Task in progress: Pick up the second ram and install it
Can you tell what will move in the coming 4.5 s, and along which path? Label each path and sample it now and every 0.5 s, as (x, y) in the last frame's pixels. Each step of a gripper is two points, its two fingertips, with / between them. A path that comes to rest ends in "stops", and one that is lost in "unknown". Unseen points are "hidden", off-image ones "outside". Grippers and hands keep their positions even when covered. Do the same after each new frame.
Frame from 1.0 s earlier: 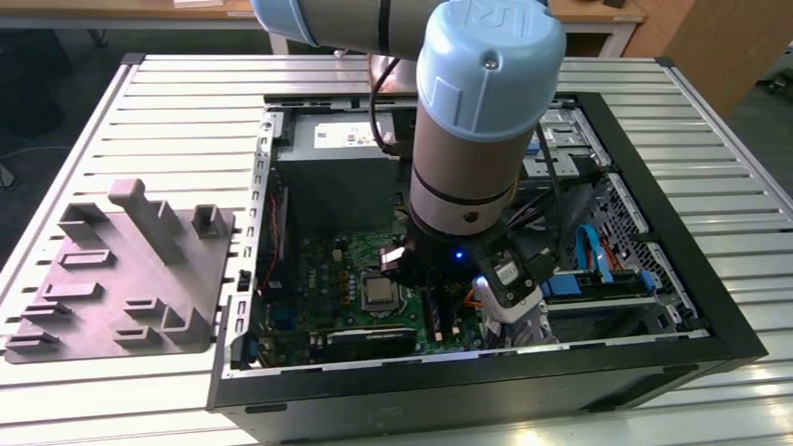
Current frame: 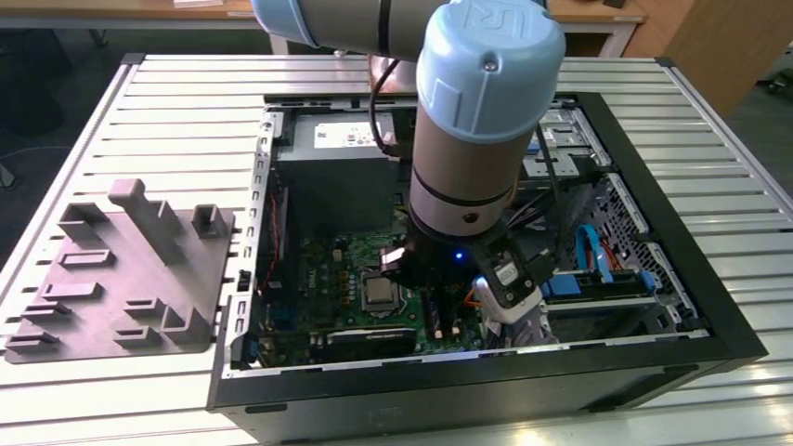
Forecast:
gripper: (439, 301)/(439, 301) (439, 301)/(439, 301) (439, 301)/(439, 301) (440, 298)/(439, 298) (442, 289)/(442, 289) (442, 287)/(442, 287) (441, 281)/(441, 281) (439, 270)/(439, 270) stops

